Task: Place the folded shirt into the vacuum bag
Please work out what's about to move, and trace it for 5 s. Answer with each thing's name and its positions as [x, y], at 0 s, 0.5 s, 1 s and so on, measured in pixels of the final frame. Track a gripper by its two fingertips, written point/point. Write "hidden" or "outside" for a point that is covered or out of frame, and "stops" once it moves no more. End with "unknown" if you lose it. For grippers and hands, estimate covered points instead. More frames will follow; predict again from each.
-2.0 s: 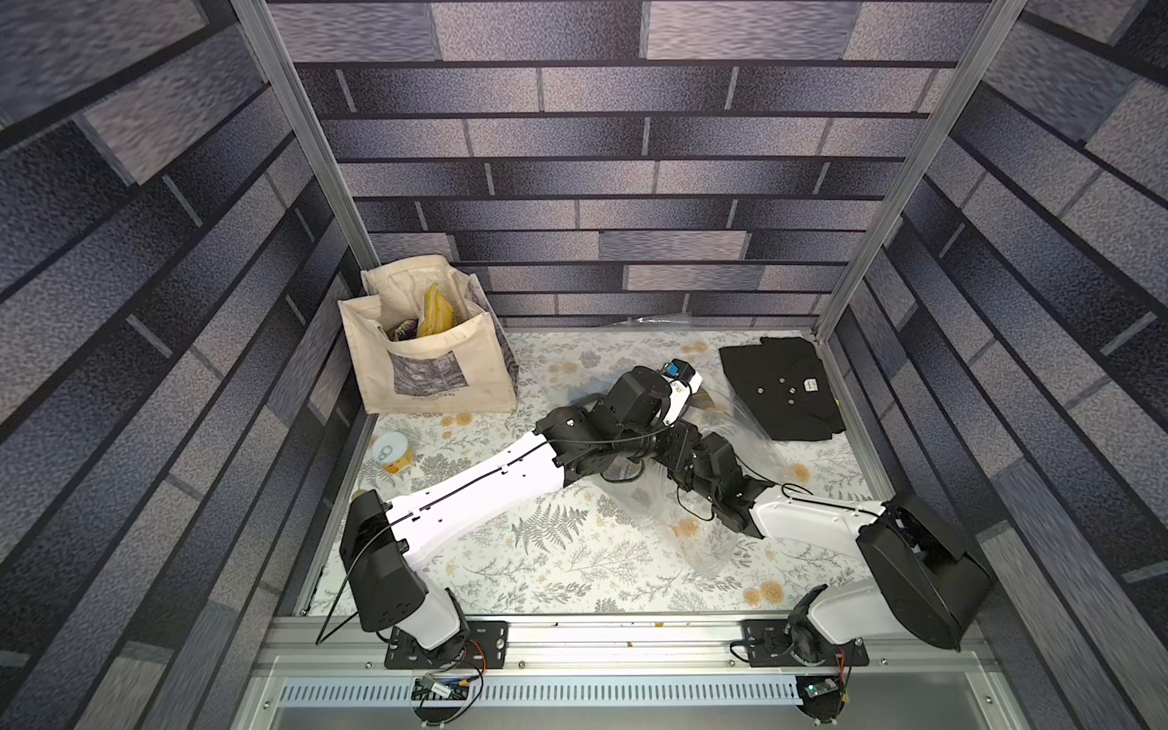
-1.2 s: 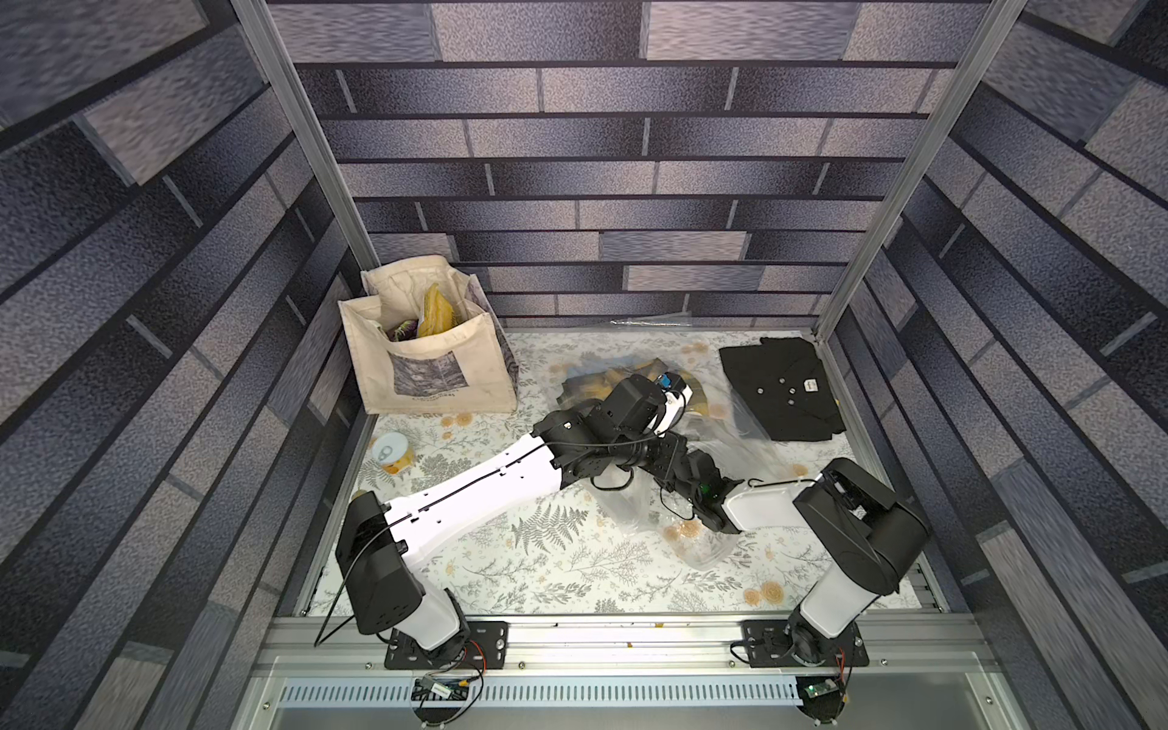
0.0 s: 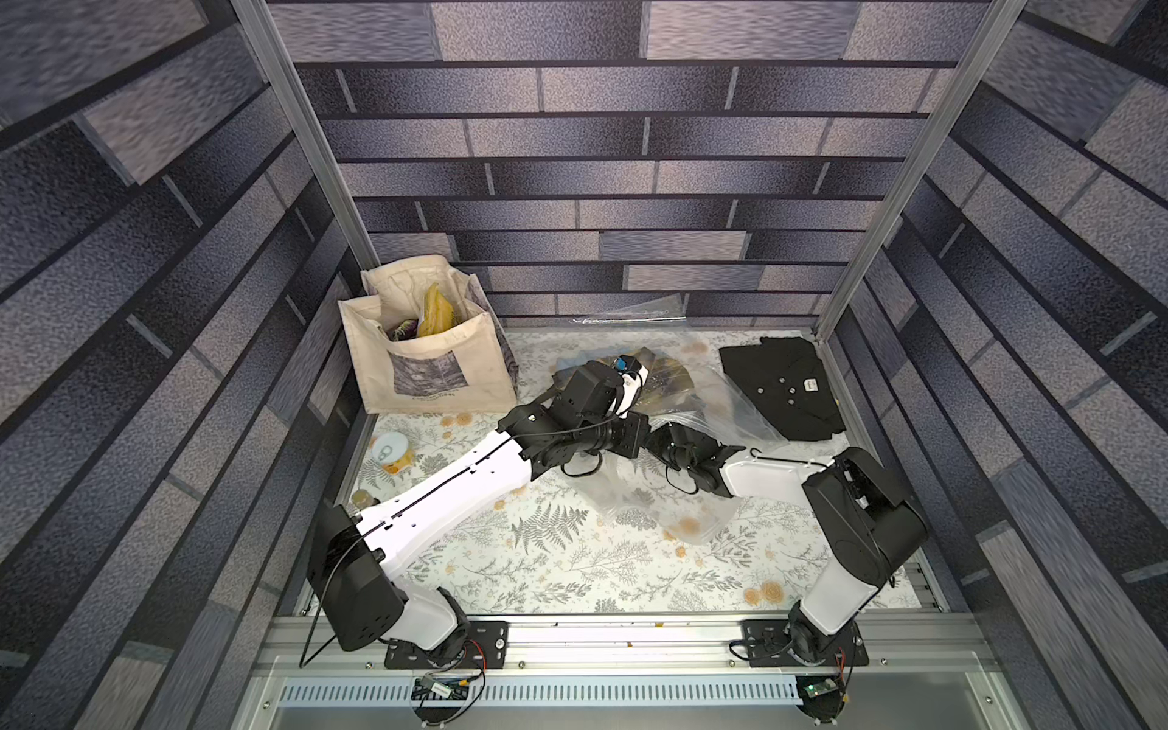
clear plastic vacuum bag: [653, 425] [646, 420] [643, 421] [641, 422] [641, 423] [648, 430] [659, 440] [642, 442] [627, 450] stops
robot's left gripper: [648, 430]/[649, 430] [633, 415]/[634, 415] [646, 417]/[647, 417] [647, 415]/[648, 416] [646, 401]/[647, 401] [645, 423]/[647, 424] [636, 471]/[659, 479] [550, 467]/[582, 463] [575, 434]/[613, 437] [527, 429]/[565, 425] [512, 475]/[533, 470]
robot's right gripper: [635, 430]/[651, 442] [635, 457]/[655, 466] [642, 456]/[665, 461] [642, 465]/[665, 470] [631, 481]/[655, 486] [641, 455]/[666, 457] [680, 382]/[708, 388] [676, 412]/[704, 417] [671, 437]/[698, 442] [676, 424]/[706, 430] [679, 442]/[706, 450]

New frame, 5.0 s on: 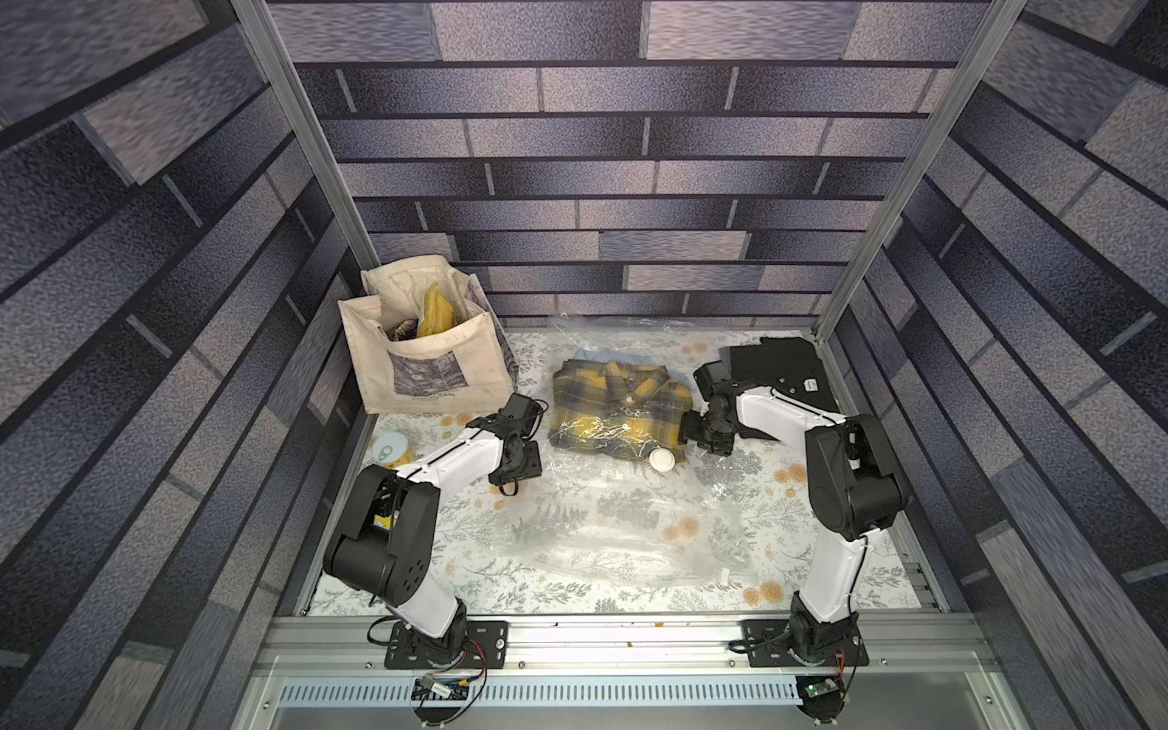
folded black shirt: [781, 389] [781, 389] [781, 389] [781, 389] [776, 392] [772, 442] [774, 443] [775, 442] [777, 444] [768, 446] [725, 452]
robot's left gripper: [512, 475]/[533, 470] [518, 462]/[527, 460] [524, 432]/[556, 430] [571, 436]/[604, 441] [579, 436]/[612, 440] [606, 429]/[638, 436] [647, 448]/[678, 458] [658, 465]/[687, 473] [654, 471]/[682, 478] [666, 484]/[692, 487] [587, 424]/[613, 417]
robot's right gripper: [679, 442]/[706, 450] [655, 425]/[678, 434] [726, 401]/[757, 411] [730, 414]/[754, 420] [738, 423]/[739, 424] [758, 471]/[780, 479] [733, 416]/[761, 431] [721, 411]/[743, 425] [743, 426]/[746, 427] [743, 419]/[747, 420] [681, 453]/[685, 452]

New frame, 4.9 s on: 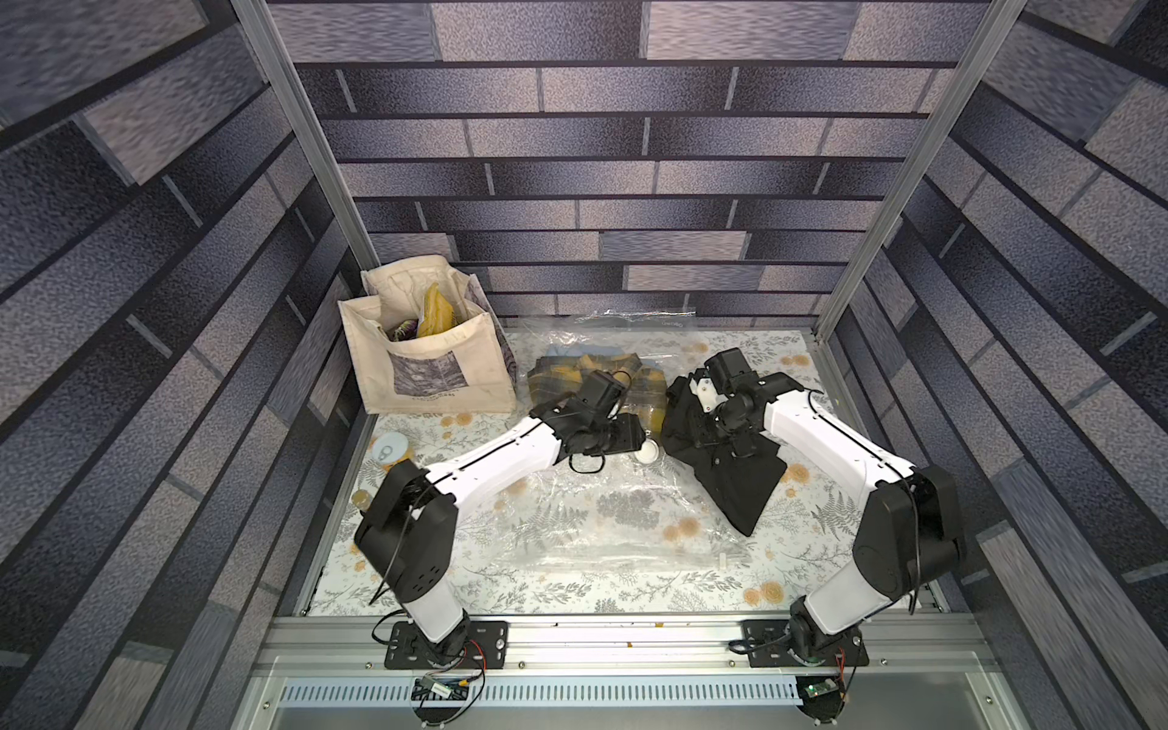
folded black shirt: [728, 449] [714, 463] [701, 478] [695, 484] [695, 484] [695, 482] stops
robot's left gripper: [617, 442]/[643, 438] [564, 437]/[592, 432] [612, 428]/[643, 433] [632, 435]/[657, 444] [640, 438]/[661, 446] [655, 446]/[659, 448] [660, 422]/[661, 423] [641, 429]/[646, 429] [619, 431]/[642, 436] [659, 457]/[682, 467] [642, 452]/[665, 458]
robot's right gripper: [693, 440]/[696, 439] [648, 502]/[668, 492] [708, 473]/[735, 483] [751, 491]/[775, 511] [748, 489]/[768, 506] [746, 490]/[752, 495] [746, 473]/[747, 473] [738, 473]/[742, 476] [734, 471]/[757, 490] [726, 489]/[745, 509] [732, 489]/[740, 497]

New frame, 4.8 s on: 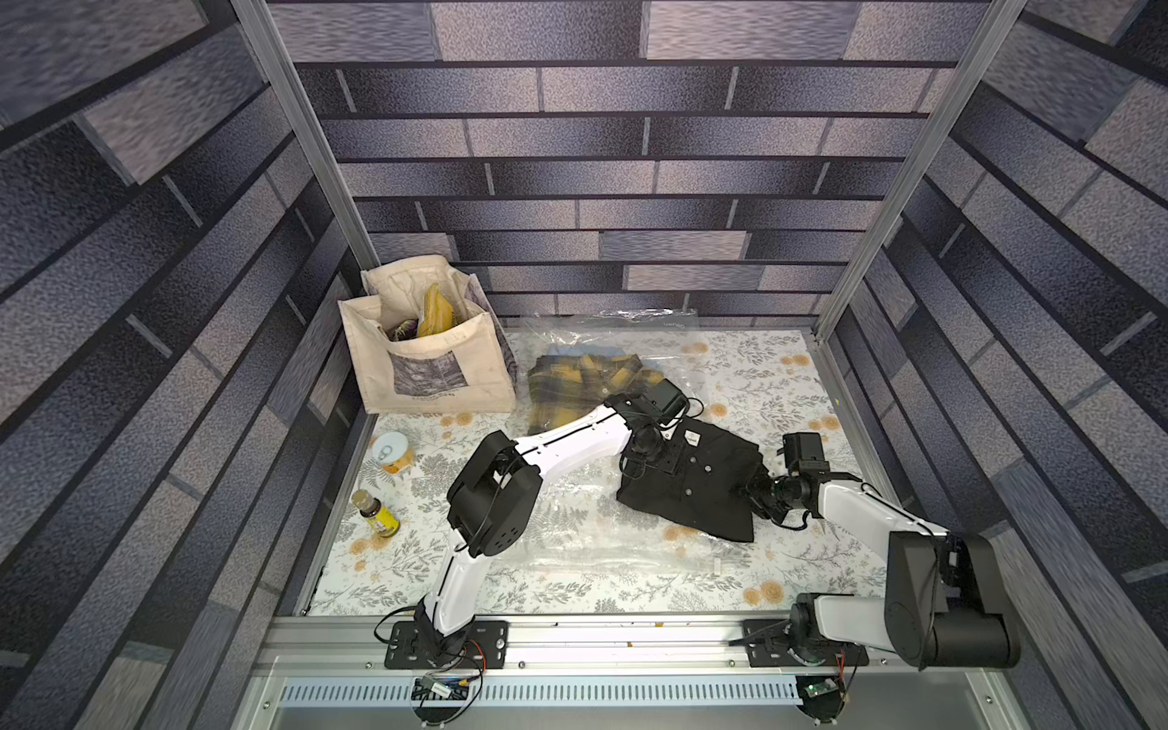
robot's left gripper: [658, 462]/[681, 469] [617, 412]/[648, 419] [634, 438]/[647, 443] [615, 427]/[632, 429] [626, 431]/[635, 432] [626, 431]/[635, 431] [640, 439]/[640, 439] [659, 448]/[659, 448] [647, 464]/[648, 464] [640, 470]/[647, 469] [608, 456]/[621, 454]
robot's right gripper: [730, 490]/[739, 500] [731, 488]/[744, 501] [733, 490]/[749, 505] [704, 451]/[730, 461] [640, 412]/[660, 419] [647, 420]/[652, 421] [654, 425]/[656, 426] [678, 428]/[680, 428] [681, 415]/[683, 416] [655, 424]/[656, 425] [632, 426]/[650, 435]

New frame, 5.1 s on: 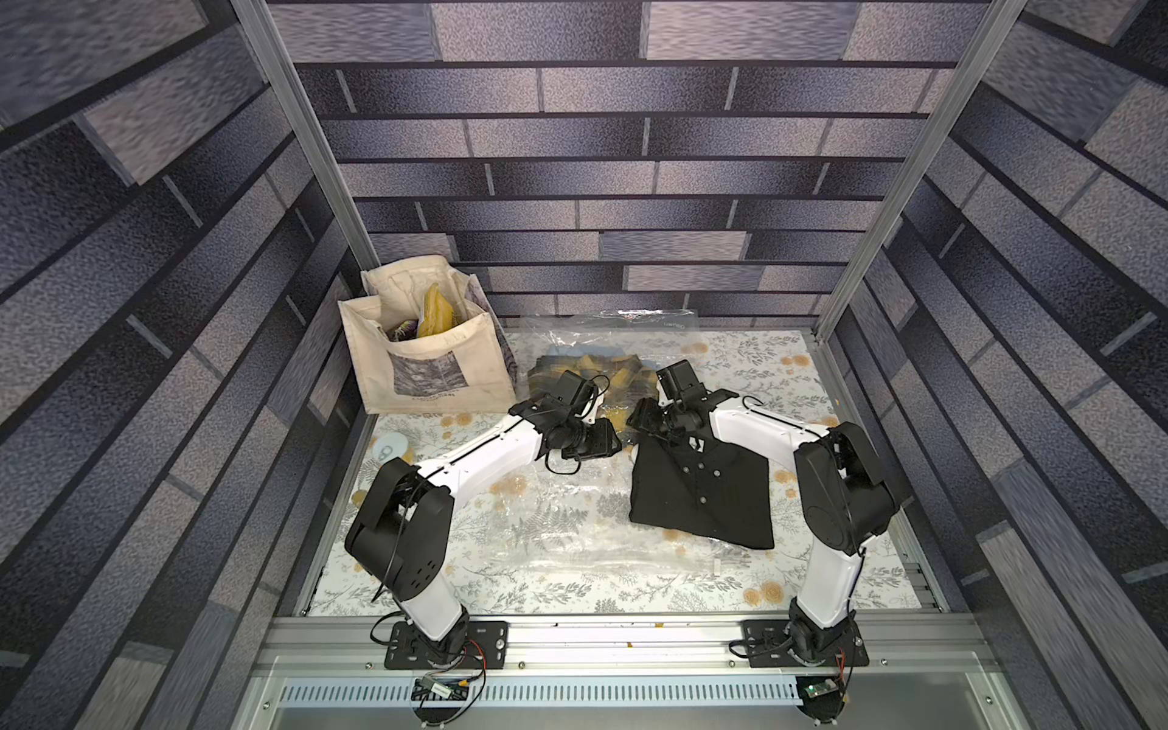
folded black shirt: [701, 478] [701, 483] [699, 484] [701, 484] [703, 480] [699, 477] [694, 473] [685, 471] [676, 471] [679, 479] [687, 482]
robot's left gripper: [607, 451]/[622, 449] [665, 456]/[681, 457] [647, 456]/[661, 456] [702, 461]/[718, 465] [684, 478]/[699, 480] [668, 465]/[685, 467] [664, 471]/[679, 472] [644, 478]/[658, 477] [632, 471]/[645, 468] [587, 450]/[602, 447] [577, 457]/[592, 453]
robot's right gripper: [628, 422]/[651, 432] [707, 457]/[733, 474] [744, 505]/[771, 531] [737, 499]/[755, 518] [747, 496]/[751, 499] [747, 477]/[750, 478] [723, 463]/[726, 464] [693, 460]/[696, 459] [660, 484]/[664, 483] [637, 504]/[678, 494] [683, 497]/[687, 496]

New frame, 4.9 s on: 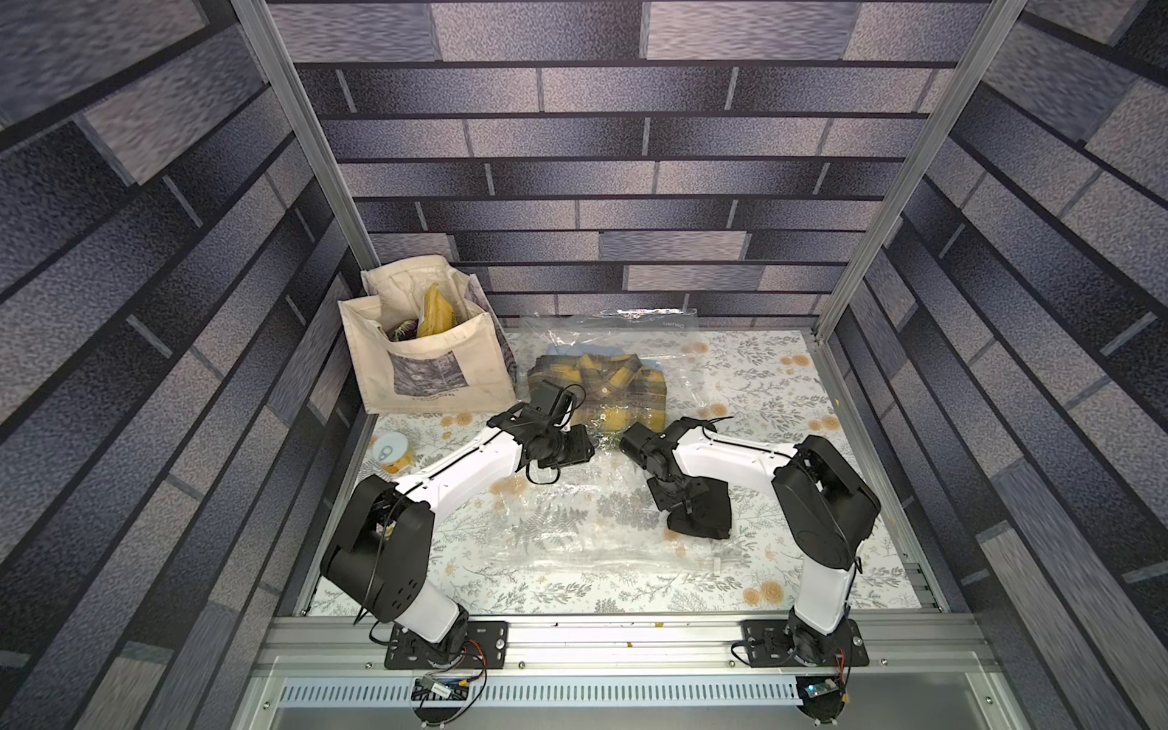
folded black shirt: [688, 484] [677, 472] [672, 461] [681, 430] [683, 409] [691, 422] [697, 429] [702, 433] [723, 443] [682, 494] [681, 518]
clear plastic vacuum bag: [613, 449] [613, 449] [612, 447] [609, 436] [608, 433] [608, 433] [608, 433] [608, 432] [611, 425] stops
robot's left gripper: [578, 455]/[593, 452] [566, 461]/[582, 457] [575, 475]/[591, 472] [595, 433]/[609, 429] [615, 446]/[643, 457] [619, 501]/[641, 536] [604, 510]/[621, 547] [595, 508]/[604, 528] [626, 454]/[627, 454] [636, 406]/[637, 406] [659, 412]/[660, 413]
robot's right gripper: [680, 500]/[688, 496] [684, 461]/[688, 460] [673, 481]/[676, 480] [680, 438]/[684, 438] [685, 420]/[688, 419] [697, 429]/[701, 428] [700, 433]/[704, 433] [707, 437]/[710, 437] [725, 453]/[729, 453] [676, 510]/[679, 509] [680, 523]/[683, 522]

